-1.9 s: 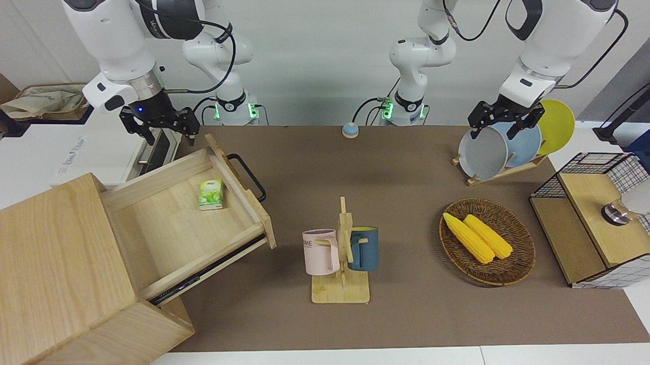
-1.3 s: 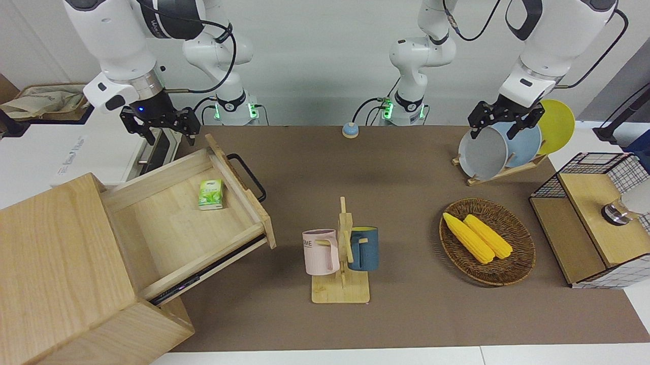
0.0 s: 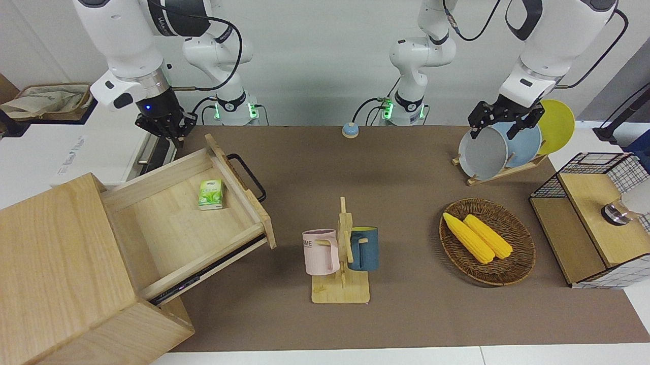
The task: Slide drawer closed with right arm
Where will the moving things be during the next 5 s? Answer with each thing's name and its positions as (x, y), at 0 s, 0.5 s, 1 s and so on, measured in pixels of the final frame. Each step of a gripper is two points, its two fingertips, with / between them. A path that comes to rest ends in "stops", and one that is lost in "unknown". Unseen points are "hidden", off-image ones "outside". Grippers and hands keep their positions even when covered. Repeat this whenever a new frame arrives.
wooden drawer with black handle: (185, 222) (185, 222) (185, 222) (185, 222) (185, 222) (185, 222) (185, 222) (185, 222) (182, 224) (156, 238) (133, 250)
small green box: (210, 194) (210, 194) (210, 194) (210, 194) (210, 194) (210, 194) (210, 194) (210, 194) (207, 195) (180, 209) (158, 220)
left gripper: (174, 145)/(180, 145) (175, 143)/(180, 143) (188, 132)/(193, 132) (233, 121)/(237, 121) (261, 130)/(265, 130) (278, 161)/(281, 161) (281, 173)/(284, 173) (277, 183)/(280, 183) (262, 198)/(265, 198) (227, 217)/(230, 217) (203, 227)/(206, 227)

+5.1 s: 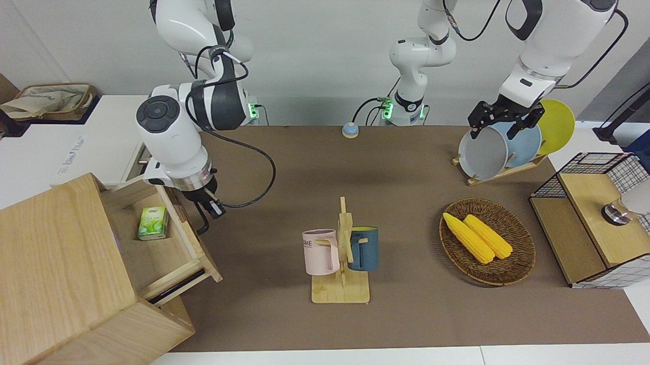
wooden drawer with black handle: (128, 252) (111, 262) (97, 269) (87, 275) (78, 280) stops
small green box: (153, 223) (135, 232) (121, 239) (117, 240) hidden hidden hidden hidden hidden hidden hidden
left gripper: (198, 229)/(201, 229) (179, 233)/(182, 233) (165, 235)/(168, 235) (151, 233)/(154, 233) (140, 231)/(143, 231) (141, 231)/(144, 231) (141, 231)/(144, 231) (188, 217)/(191, 217) (209, 199)/(212, 199) (198, 182)/(208, 182) (180, 165)/(200, 164)

